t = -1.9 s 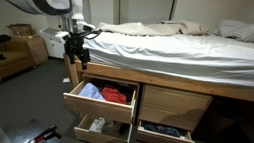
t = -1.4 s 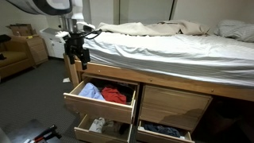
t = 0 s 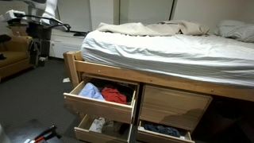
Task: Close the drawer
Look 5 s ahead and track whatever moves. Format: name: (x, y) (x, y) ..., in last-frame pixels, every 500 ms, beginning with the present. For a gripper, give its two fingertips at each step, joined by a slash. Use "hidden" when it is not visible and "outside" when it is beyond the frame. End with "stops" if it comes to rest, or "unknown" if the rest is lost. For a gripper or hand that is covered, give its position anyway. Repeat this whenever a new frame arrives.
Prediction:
gripper: (42, 66)/(34, 64) (25, 79)/(22, 77) (41, 71)/(39, 68) (58, 70)/(58, 64) (55, 72)/(57, 66) (54, 89)/(58, 83) (53, 107)/(59, 101) (54, 113)/(61, 106) (55, 111)/(64, 104) (61, 116)/(70, 108) (62, 115)/(72, 107)

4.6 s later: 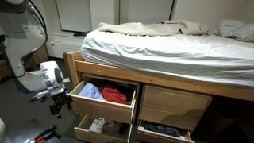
wooden drawer with red and blue clothes: (102, 100) (102, 100) (102, 100) (102, 100) (102, 100) (102, 100) (102, 100) (102, 100) (104, 97) (106, 96) (107, 96)
gripper: (61, 117)/(70, 108) (63, 115)/(73, 107) (60, 126)/(70, 117) (65, 118)/(74, 110) (65, 118)/(74, 109) (68, 109)/(76, 101) (63, 112)/(71, 104) (64, 111)/(73, 102) (70, 104)/(77, 96) (78, 101)/(83, 93) (78, 102)/(84, 93)

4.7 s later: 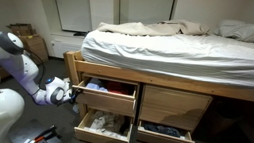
gripper: (78, 102)/(83, 94) (79, 99)/(84, 91) (84, 98)/(88, 90) (86, 98)/(89, 90) (86, 98)/(90, 90) (88, 97)/(92, 89) (88, 99)/(92, 92) (88, 98)/(92, 90) (90, 93)/(92, 85) (90, 93)/(93, 85) (93, 91)/(95, 83)

